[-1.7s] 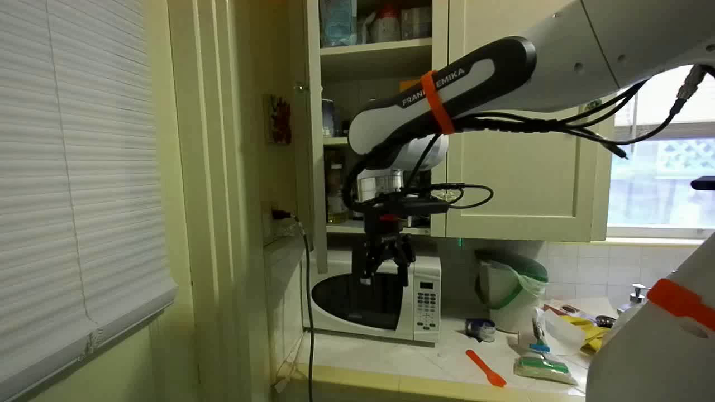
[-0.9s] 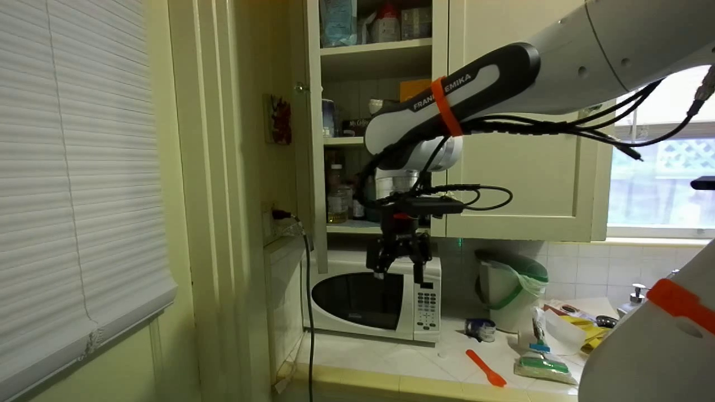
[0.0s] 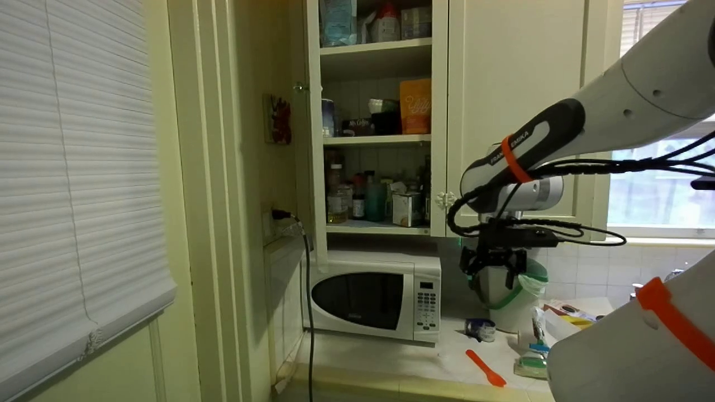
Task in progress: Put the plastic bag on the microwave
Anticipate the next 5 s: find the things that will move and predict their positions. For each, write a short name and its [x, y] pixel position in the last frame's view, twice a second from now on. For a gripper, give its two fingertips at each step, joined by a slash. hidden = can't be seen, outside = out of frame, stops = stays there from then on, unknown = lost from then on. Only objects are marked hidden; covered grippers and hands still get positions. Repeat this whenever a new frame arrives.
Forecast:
clear plastic bag with green label: [543, 358] [543, 358] [543, 358] [543, 358] [543, 358] [543, 358] [541, 358] [540, 357] [533, 350] [510, 327] [489, 302]
gripper: [507, 288]/[472, 289] [543, 301]/[507, 301] [549, 305]/[512, 305] [566, 319]/[528, 319] [560, 318]/[525, 317] [554, 325]/[521, 322] [542, 336]/[526, 335] [531, 338]/[530, 338] [527, 326]/[526, 326] [507, 303]/[506, 303] [487, 272]/[486, 272]

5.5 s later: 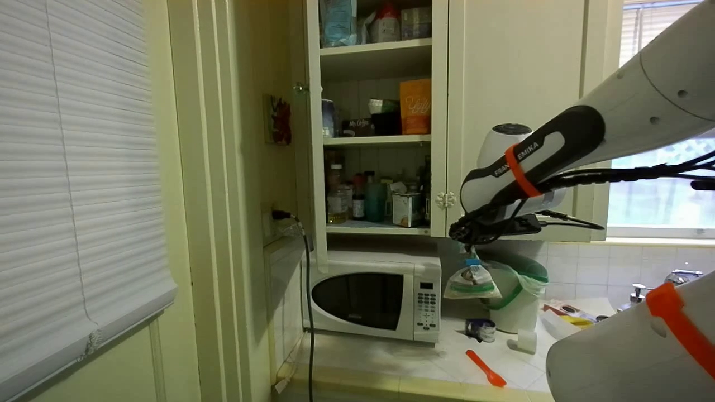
clear plastic bag with green label: [471, 278] [461, 265] [450, 252] [439, 246] [429, 246] stops
gripper: [468, 250]/[467, 250] [466, 247]/[465, 247] [447, 221]/[446, 221] [434, 213]/[433, 213] [425, 217]/[424, 216] [421, 218]/[421, 218] [429, 221]/[428, 221] [426, 222]/[425, 221] [428, 226]/[416, 220] [438, 235]/[413, 222] [445, 234]/[419, 226]

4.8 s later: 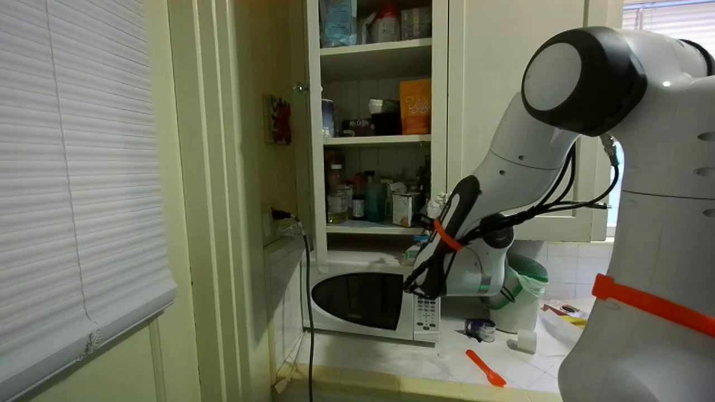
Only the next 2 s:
gripper: [440, 234]/[415, 223] [449, 237]/[422, 231] [458, 236]/[430, 232] [464, 235]/[434, 233] [466, 234]/[436, 233]

